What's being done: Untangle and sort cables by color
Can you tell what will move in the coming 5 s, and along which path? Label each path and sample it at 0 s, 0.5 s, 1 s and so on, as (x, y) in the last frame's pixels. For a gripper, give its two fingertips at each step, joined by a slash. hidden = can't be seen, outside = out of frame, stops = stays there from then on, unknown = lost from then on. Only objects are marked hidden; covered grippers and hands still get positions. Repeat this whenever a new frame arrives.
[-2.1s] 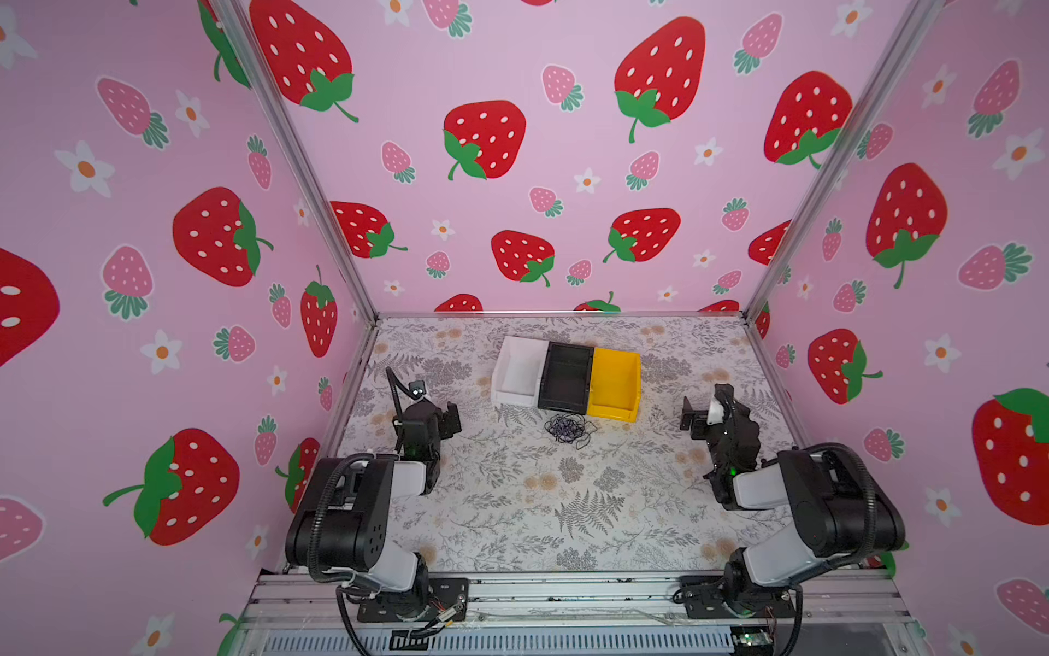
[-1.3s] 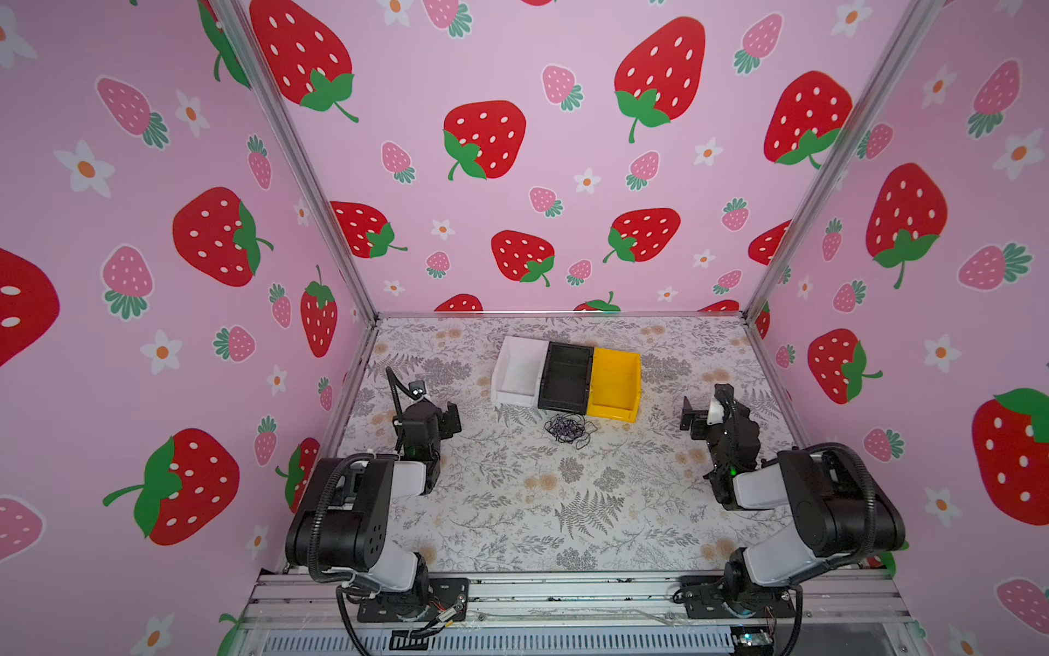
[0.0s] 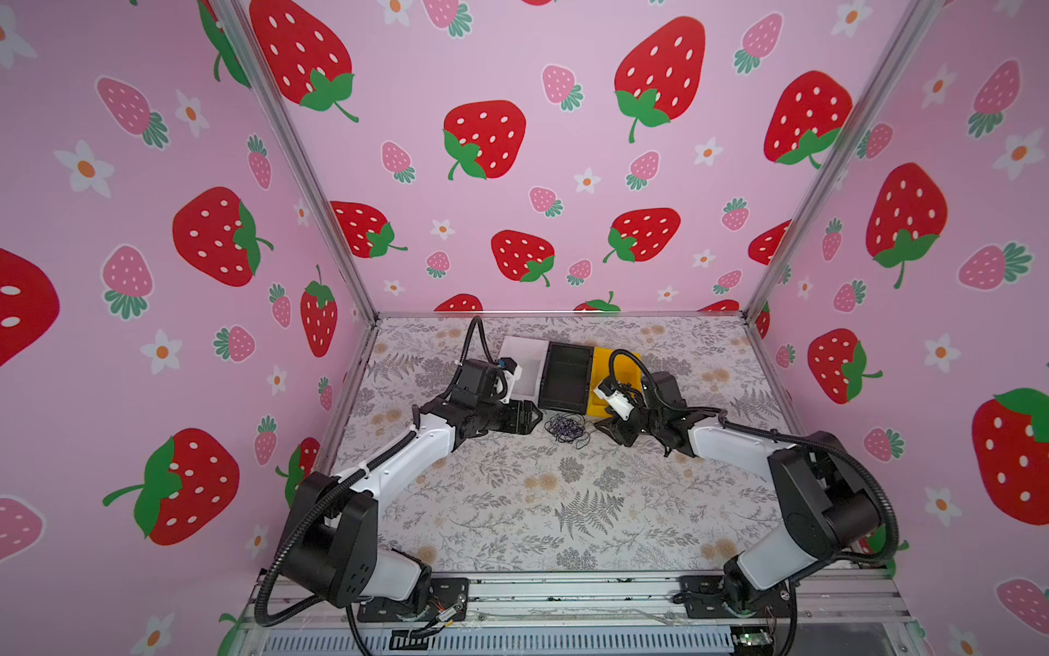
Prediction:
purple cable: (567, 430) (567, 430) (568, 430) (572, 429) (575, 426) (576, 424) (578, 421) (586, 414) (599, 403) (608, 394) (618, 389)
black cable: (566, 430) (566, 430) (566, 430) (568, 431) (570, 432) (570, 432) (570, 433) (566, 430) (558, 425) (551, 421) (545, 420)
black cable: (569, 431) (569, 431) (568, 430) (570, 432) (572, 433) (572, 434) (572, 434) (568, 431) (560, 426) (552, 421) (546, 420)
purple cable: (566, 428) (566, 428) (566, 428) (568, 431) (570, 433) (570, 434) (570, 434) (566, 431) (559, 426) (552, 421) (546, 420)
robot's left gripper: (517, 412)/(541, 416) (523, 414)/(547, 422) (526, 407)/(548, 416) (540, 396)/(560, 410) (549, 404)/(565, 422) (547, 416)/(563, 436) (558, 419)/(572, 438) (568, 421)/(576, 433) (568, 419)/(568, 419) (543, 410)/(544, 410) (538, 409)/(538, 409)
robot's right gripper: (595, 425)/(605, 413) (586, 424)/(593, 417) (589, 428)/(590, 428) (594, 403)/(595, 403) (595, 388)/(595, 387) (596, 374)/(596, 374) (594, 362)/(595, 362) (607, 366)/(607, 365) (627, 370)/(627, 370) (654, 377)/(654, 377) (692, 375)/(692, 375)

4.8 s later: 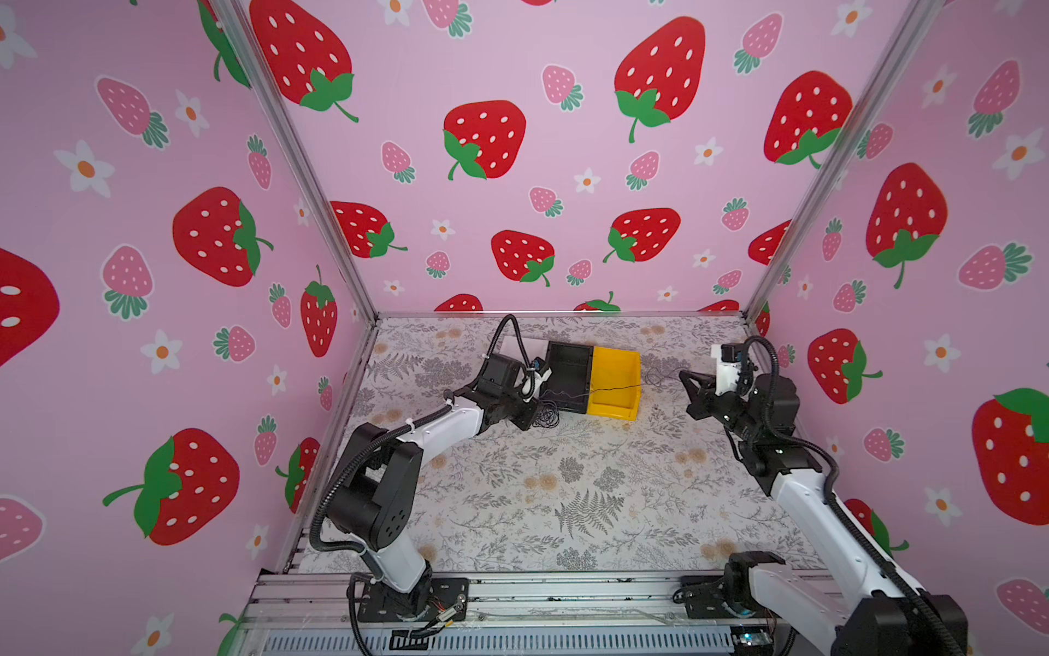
purple cable: (603, 390) (641, 387) (700, 402) (689, 400) (660, 385) (642, 377) (622, 369) (595, 355) (569, 364) (569, 376) (566, 378)
black cable: (546, 418) (544, 423) (543, 426) (544, 434) (540, 440) stops
black cable: (546, 418) (546, 423) (543, 426) (545, 436) stops
purple cable: (546, 418) (546, 423) (543, 426) (545, 436) (542, 442) stops
robot's left gripper: (538, 406)/(539, 406) (537, 412)/(537, 412) (536, 413)/(536, 413) (540, 424)/(541, 424) (539, 429)/(543, 433) (531, 411)/(543, 420) (485, 381)/(501, 384) (475, 396)/(489, 398) (476, 399)/(490, 400) (487, 413)/(500, 414) (506, 426)/(519, 428)
robot's right gripper: (681, 373)/(681, 373) (712, 374)/(712, 374) (728, 378)/(728, 378) (718, 372)/(718, 372) (698, 356)/(699, 356) (670, 352)/(670, 352) (639, 315)/(640, 315) (604, 314)/(604, 314) (577, 335)/(577, 335) (569, 353)/(582, 346) (588, 345)/(605, 334)

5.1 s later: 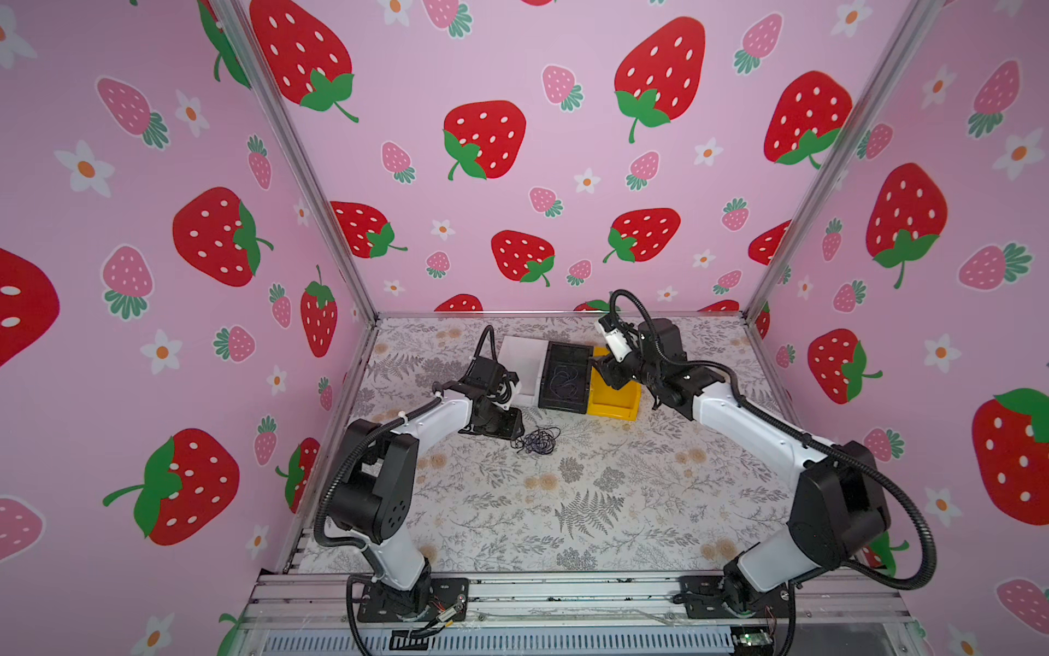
black cable: (536, 440) (536, 440) (536, 441) (536, 438) (528, 431) (520, 430) (526, 433) (533, 429) (540, 420) (544, 409) (546, 410)
black cable: (539, 440) (539, 440) (539, 441) (539, 440) (531, 433) (521, 433) (526, 436) (535, 432) (549, 428) (570, 421) (581, 423)
purple cable: (538, 441) (538, 441) (538, 441) (539, 440) (531, 433) (521, 433) (526, 436) (535, 433) (550, 428) (571, 421) (582, 423)
robot's left gripper: (512, 429)/(524, 431) (518, 436)/(524, 438) (520, 431)/(520, 431) (521, 417)/(521, 417) (512, 408)/(513, 408) (516, 408)/(516, 408) (528, 407)/(529, 407) (533, 401)/(533, 401) (520, 388)/(520, 388) (497, 380)/(497, 380) (490, 384)/(490, 384)
robot's right gripper: (589, 360)/(605, 349) (568, 403)/(579, 394) (544, 431)/(554, 419) (546, 429)/(550, 423) (563, 428)/(565, 426) (556, 428)/(562, 418) (539, 431)/(547, 416) (537, 434)/(542, 423) (556, 425)/(556, 424) (578, 410)/(579, 410) (592, 420)/(592, 420)

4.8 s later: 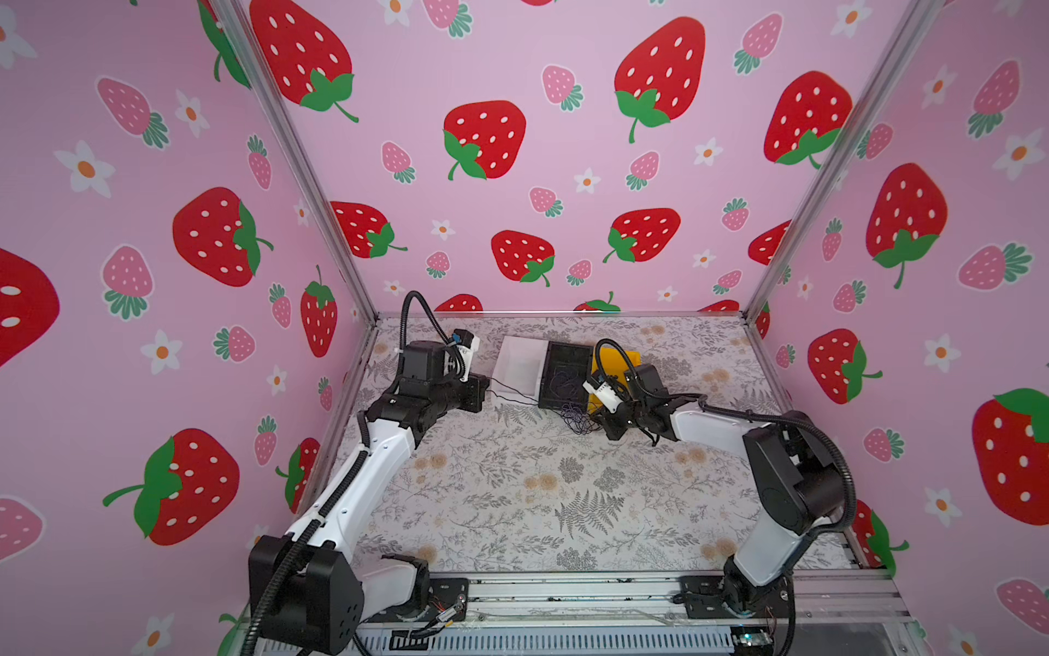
black cable: (546, 408) (547, 412) (552, 420) (551, 419) (549, 419) (547, 418) (548, 422) (550, 430) (551, 436) stops
black cable: (579, 421) (584, 426) (593, 435) (600, 433) (607, 431) (615, 430) (616, 429) (615, 432) stops
purple cable: (580, 421) (585, 426) (595, 435) (602, 433) (609, 431) stops
robot's left gripper: (488, 381)/(488, 381) (486, 386)/(486, 386) (491, 394)/(491, 394) (495, 402)/(495, 402) (499, 408)/(499, 408) (482, 404)/(482, 404) (480, 404)/(480, 404) (487, 419)/(487, 419) (481, 427)/(482, 427) (475, 422)/(490, 426) (565, 415)/(573, 425)
robot's right gripper: (591, 418)/(591, 418) (597, 424)/(597, 424) (608, 431)/(608, 431) (622, 426)/(622, 426) (624, 430)/(624, 429) (630, 426)/(630, 426) (632, 422)/(632, 422) (630, 431)/(636, 427) (628, 434)/(638, 428) (618, 422)/(631, 414) (614, 421)/(627, 414)

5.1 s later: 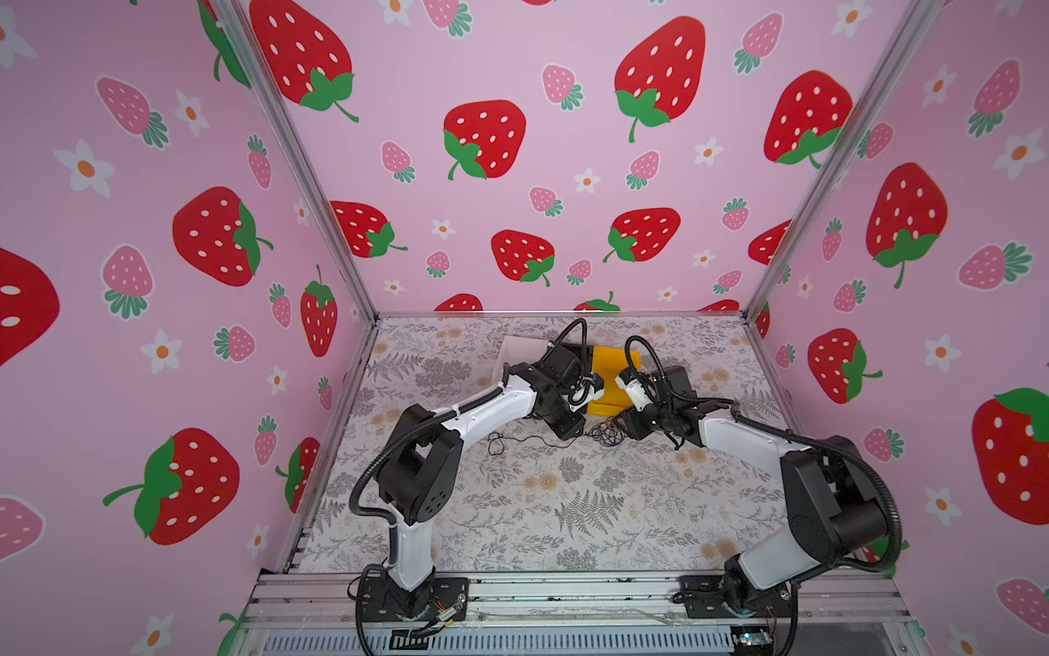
black cable: (608, 433) (608, 433) (606, 435) (601, 437) (600, 437) (587, 441) (579, 444) (582, 444) (584, 444) (584, 446) (592, 443)
purple cable: (611, 433) (611, 433) (610, 435) (604, 437) (601, 437) (588, 442) (579, 446) (582, 446) (584, 446) (585, 447) (594, 444)
robot's right gripper: (613, 420)/(627, 414) (613, 419)/(627, 414) (610, 419)/(624, 414) (608, 426)/(616, 424) (618, 429)/(618, 429) (621, 421)/(634, 417) (595, 437)/(607, 425) (585, 441)/(595, 431) (586, 434)/(593, 426) (583, 434)/(584, 431) (595, 421)/(595, 421)

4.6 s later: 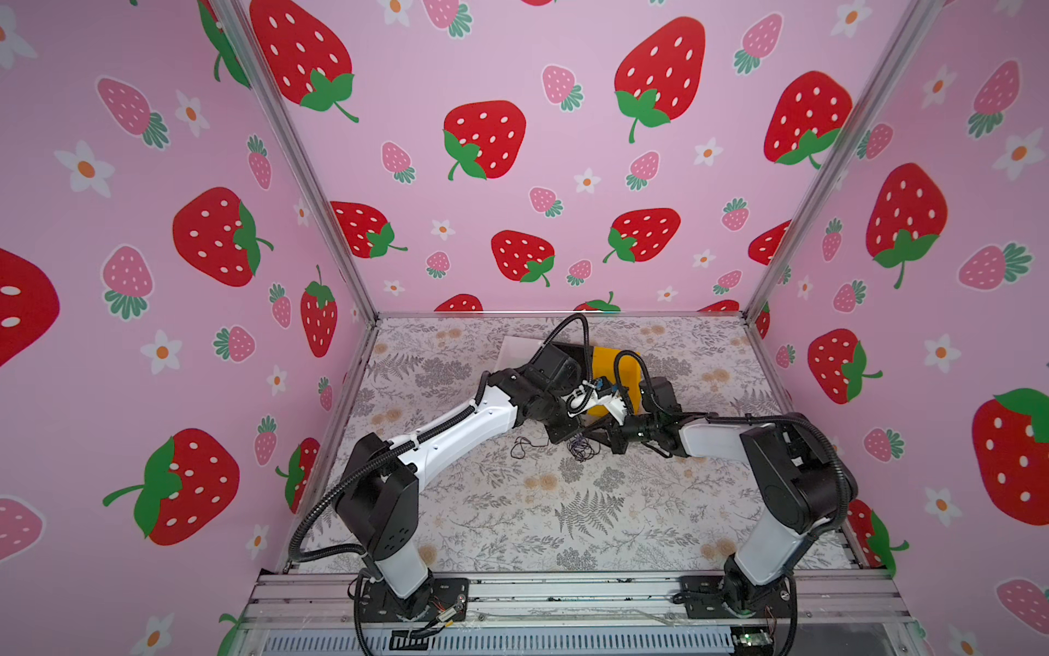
black cable: (552, 441) (561, 436) (570, 431) (569, 423) (567, 410) (523, 407) (527, 397) (526, 376) (521, 351) (524, 358) (520, 369)
black cable: (584, 446) (594, 442) (605, 438) (608, 435) (618, 425) (647, 438) stops
purple cable: (585, 448) (596, 443) (606, 438) (615, 438) (628, 435) (652, 438) stops
robot's left gripper: (582, 424)/(582, 424) (580, 414)/(580, 414) (575, 396)/(576, 396) (564, 374)/(564, 374) (560, 359)/(560, 359) (550, 348)/(550, 349) (547, 345)/(547, 346) (524, 309)/(524, 309) (523, 295)/(524, 295) (516, 313)/(517, 313) (514, 348)/(514, 348)
robot's right gripper: (583, 433)/(584, 432) (598, 418)/(598, 418) (616, 429)/(616, 429) (631, 428)/(631, 428) (646, 427)/(646, 427) (676, 428)/(676, 428) (680, 429)/(680, 429) (672, 424)/(690, 423) stops

